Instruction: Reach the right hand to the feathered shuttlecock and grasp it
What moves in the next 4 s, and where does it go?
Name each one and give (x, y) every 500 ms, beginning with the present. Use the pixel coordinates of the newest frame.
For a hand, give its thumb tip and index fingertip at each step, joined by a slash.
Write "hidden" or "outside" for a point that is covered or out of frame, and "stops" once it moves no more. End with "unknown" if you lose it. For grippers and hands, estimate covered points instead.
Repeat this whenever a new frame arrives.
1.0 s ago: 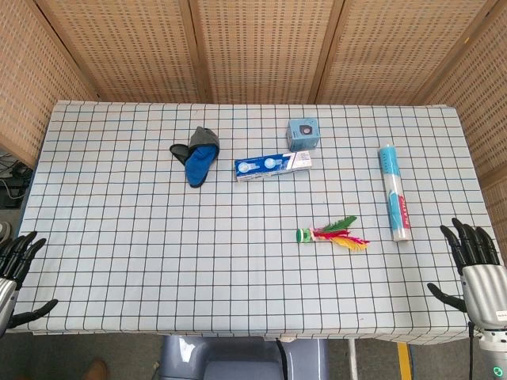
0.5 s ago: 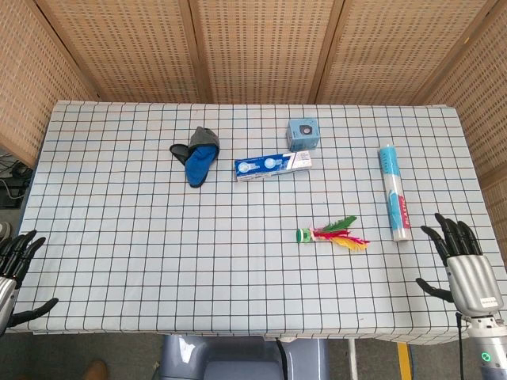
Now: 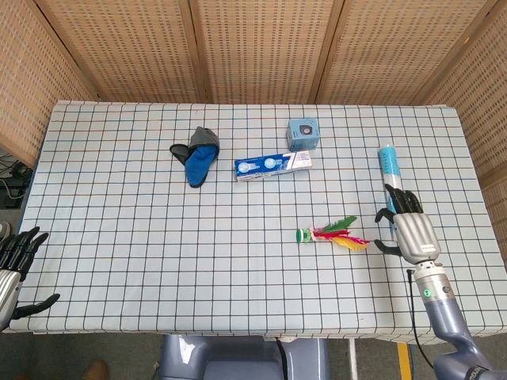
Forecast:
colorful feathered shuttlecock: (333, 234) (333, 234) (333, 234) (333, 234) (332, 233) (328, 226) (353, 206) (330, 216) (326, 229)
right robot hand: (375, 241)/(376, 221) (354, 243)/(354, 226) (350, 245)/(350, 231) (356, 243)/(356, 237) (355, 240)/(356, 235) (351, 225)/(351, 221) (353, 204)/(353, 199) (349, 215)/(349, 211) (336, 232)/(335, 227)

